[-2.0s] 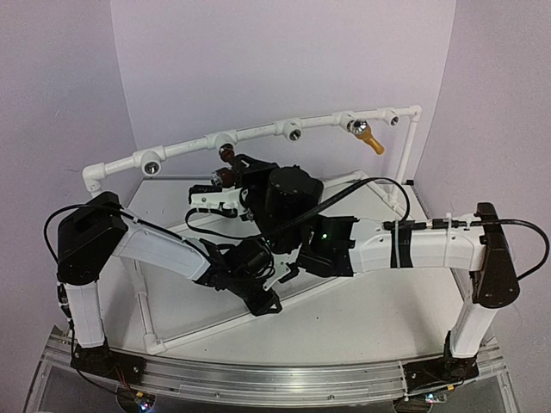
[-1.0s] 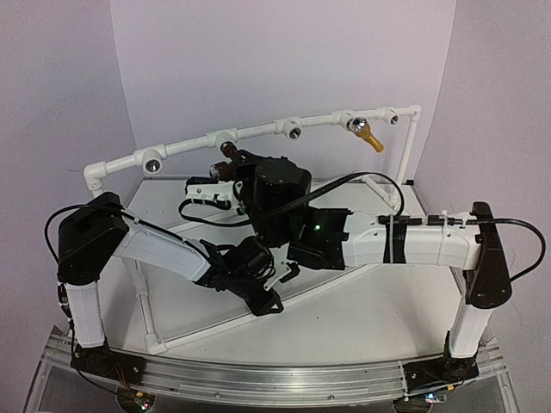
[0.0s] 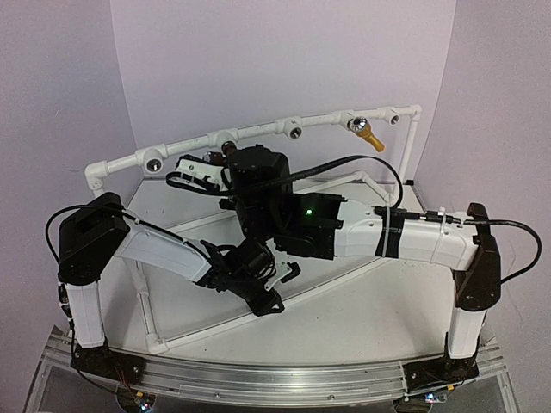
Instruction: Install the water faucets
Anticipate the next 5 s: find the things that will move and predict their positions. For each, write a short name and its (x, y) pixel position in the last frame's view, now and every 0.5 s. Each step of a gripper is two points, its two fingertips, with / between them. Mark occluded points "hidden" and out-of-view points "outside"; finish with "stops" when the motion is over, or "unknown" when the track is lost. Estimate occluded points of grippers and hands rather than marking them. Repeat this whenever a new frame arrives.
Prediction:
brown faucet: (226, 159) (228, 155) hidden hidden (238, 149) (243, 149) (246, 149) (253, 151) (266, 158) hidden hidden
white PVC pipe frame: (258, 211) (258, 210) (258, 210) (259, 210) (259, 210) (260, 209) (260, 209) (263, 210) (270, 213) stops
yellow faucet: (364, 132) (363, 131) (362, 130) (362, 129) (362, 129) (362, 128) (362, 127) (367, 129) (380, 136) stops
left gripper: (283, 311)/(279, 303) (283, 311)/(279, 303) (283, 311)/(279, 303) (284, 311)/(280, 302) (285, 311)/(281, 302) (286, 311)/(282, 302) (287, 311)/(282, 302) (289, 311)/(285, 303) (295, 311)/(291, 304) stops
right gripper: (226, 157)/(234, 150) (225, 155)/(234, 149) (225, 153)/(235, 146) (225, 151)/(237, 146) (226, 150)/(238, 146) (226, 150)/(238, 144) (226, 151)/(237, 142) (229, 150)/(238, 140) (234, 146)/(241, 139) (259, 172)/(265, 166) (277, 208)/(284, 202)

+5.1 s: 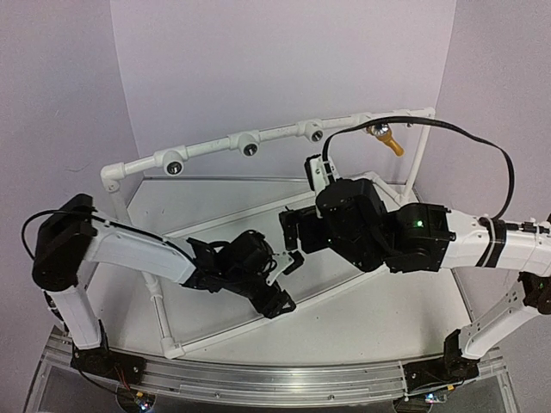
brown faucet: hidden (191, 264) (190, 264) (190, 263) (194, 264) (231, 266) (274, 295) (287, 309) (285, 310) (281, 297) (278, 239)
left gripper: (294, 310)/(292, 301) (262, 278)/(262, 273) (222, 267)/(221, 263) (201, 257)/(200, 253) (198, 245)/(197, 241) (222, 241)/(221, 237) (267, 259)/(268, 254) (287, 278)/(289, 272) (291, 293)/(293, 286) (290, 288)/(292, 281) (283, 228)/(282, 224)
right gripper: (281, 215)/(288, 209) (257, 226)/(266, 218) (223, 262)/(236, 252) (204, 274)/(214, 263) (202, 270)/(207, 260) (245, 270)/(247, 258) (286, 292)/(284, 280) (296, 303)/(293, 294) (294, 304)/(292, 295) (297, 298)/(295, 278) (295, 270)/(301, 238)

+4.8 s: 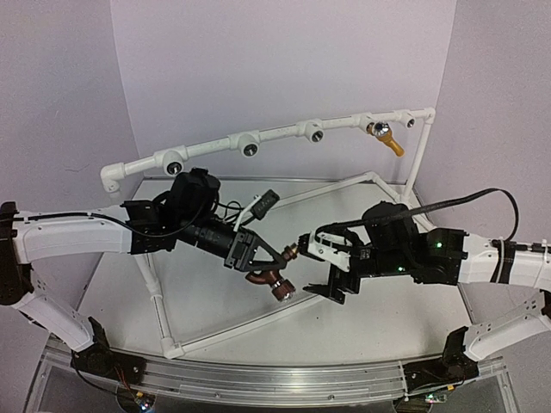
brown faucet: (276, 275) (281, 185) (288, 188) (294, 195) (296, 216) (302, 243) (301, 243) (293, 211) (293, 200) (290, 192) (287, 191)
left gripper: (285, 267)/(285, 261) (280, 170)/(276, 169) (289, 174)/(285, 174) (291, 185)/(287, 186) (287, 211)/(283, 212) (292, 235)/(288, 232) (291, 234)/(287, 232) (276, 206)/(273, 210) (275, 198)/(271, 193) (271, 195)/(269, 186) (267, 199)/(265, 188)
right gripper: (303, 288)/(300, 250) (284, 242)/(301, 219) (293, 214)/(301, 198) (297, 201)/(300, 190) (294, 221)/(300, 209) (300, 250)/(303, 235) (301, 254)/(302, 230) (282, 239)/(299, 216) (275, 207)/(284, 196) (272, 195)/(279, 187) (270, 195)/(277, 187)

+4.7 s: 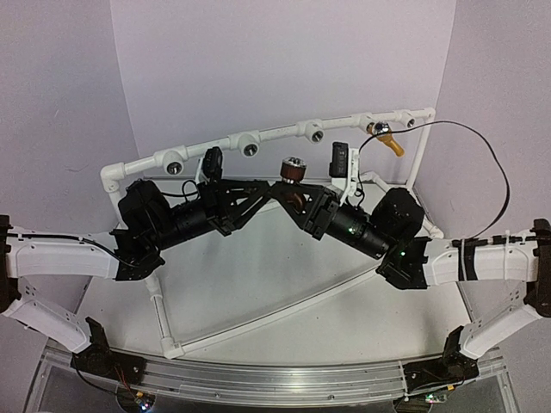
brown faucet: (288, 188) (286, 194) (284, 198) (282, 198) (280, 196) (279, 192) (277, 188) (270, 186) (253, 188) (253, 178) (256, 172)
left gripper: (269, 194)/(268, 183) (265, 204)/(262, 191) (262, 210)/(259, 196) (260, 206)/(257, 195) (260, 206)/(256, 198) (269, 246)/(263, 238) (279, 286)/(270, 278) (282, 315)/(273, 307) (273, 322)/(268, 311) stops
right gripper: (270, 191)/(277, 183) (270, 199)/(277, 190) (268, 204)/(275, 195) (262, 205)/(270, 195) (259, 202)/(265, 193) (260, 195)/(263, 186) (262, 187)/(262, 179) (260, 181)/(260, 173) (251, 178)/(259, 168) (252, 170)/(260, 161) (256, 164)/(264, 156)

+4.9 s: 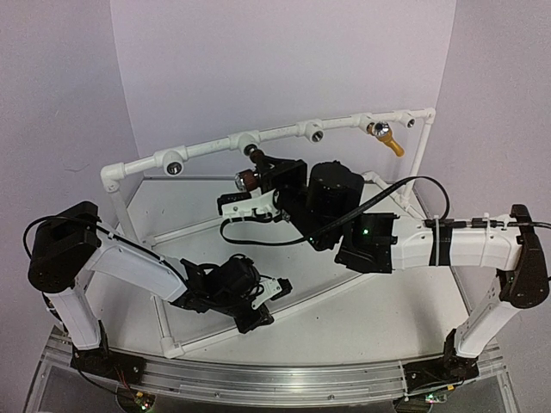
brown faucet: (257, 172) (254, 171) (252, 170) (252, 168) (250, 167) (248, 165) (246, 162) (245, 159) (245, 157) (247, 155) (250, 154)
right gripper: (257, 164)/(264, 156) (254, 163)/(262, 155) (251, 162)/(259, 154) (250, 161)/(259, 153) (249, 160)/(259, 152) (248, 158)/(257, 150) (246, 157)/(256, 149) stops

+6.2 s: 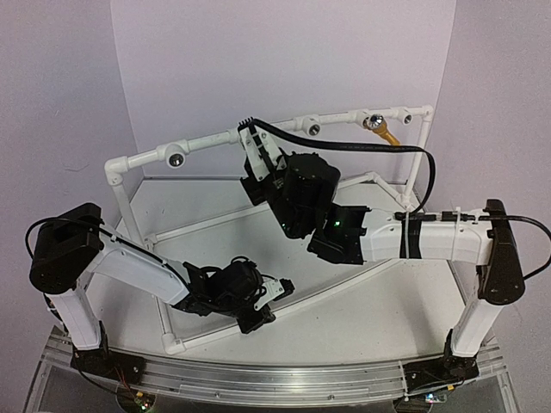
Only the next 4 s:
brown faucet: (257, 151) (259, 150) (260, 148) (262, 146) (265, 147) (268, 148) (270, 151) stops
right gripper: (247, 152)/(259, 146) (247, 152)/(259, 146) (247, 151)/(259, 146) (246, 150)/(258, 145) (247, 150)/(259, 144) (249, 150)/(260, 142) (251, 151)/(260, 140) (253, 150)/(262, 138) (255, 149)/(264, 136)

